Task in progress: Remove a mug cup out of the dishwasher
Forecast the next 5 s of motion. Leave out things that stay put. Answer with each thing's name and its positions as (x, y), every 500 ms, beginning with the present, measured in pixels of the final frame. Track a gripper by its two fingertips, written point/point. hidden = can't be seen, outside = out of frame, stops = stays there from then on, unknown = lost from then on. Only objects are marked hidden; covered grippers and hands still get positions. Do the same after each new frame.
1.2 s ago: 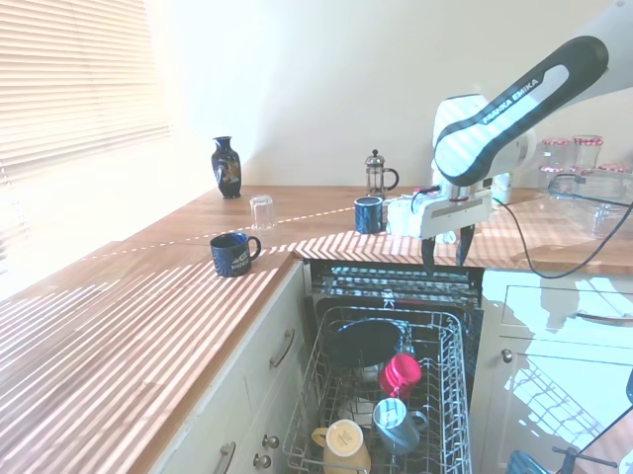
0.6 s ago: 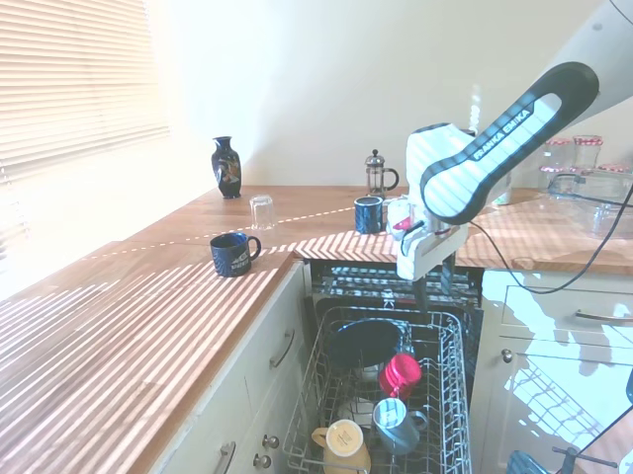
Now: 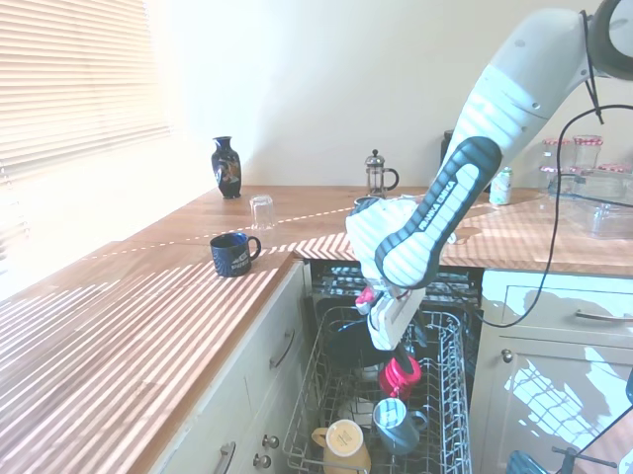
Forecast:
light blue mug: (398, 427) (398, 427) (398, 427) (398, 427) (397, 426) (394, 425) (392, 424) (386, 418) (371, 391) (354, 333) (361, 278)
robot gripper: (409, 373)/(423, 347) (414, 414)/(422, 384) (420, 434)/(425, 405) (417, 438)/(422, 410) (414, 442)/(418, 415) (410, 440)/(414, 415) (407, 439)/(411, 415) (402, 431)/(406, 409) (391, 402)/(396, 383) (373, 344)/(381, 329) (376, 292)/(384, 280)

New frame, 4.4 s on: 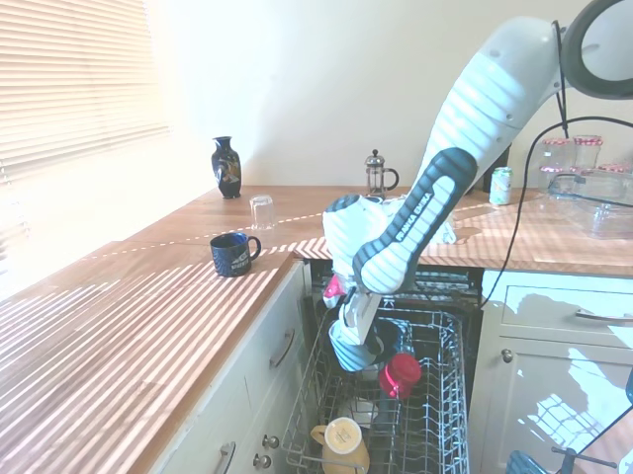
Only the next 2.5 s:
light blue mug: (353, 344) (359, 289) (365, 234) (372, 216) (379, 223) (385, 228)
robot gripper: (372, 355)/(380, 339) (375, 302)/(384, 290) (378, 250)/(387, 241) (384, 234)/(394, 226) (392, 241)/(402, 233) (398, 247)/(408, 239)

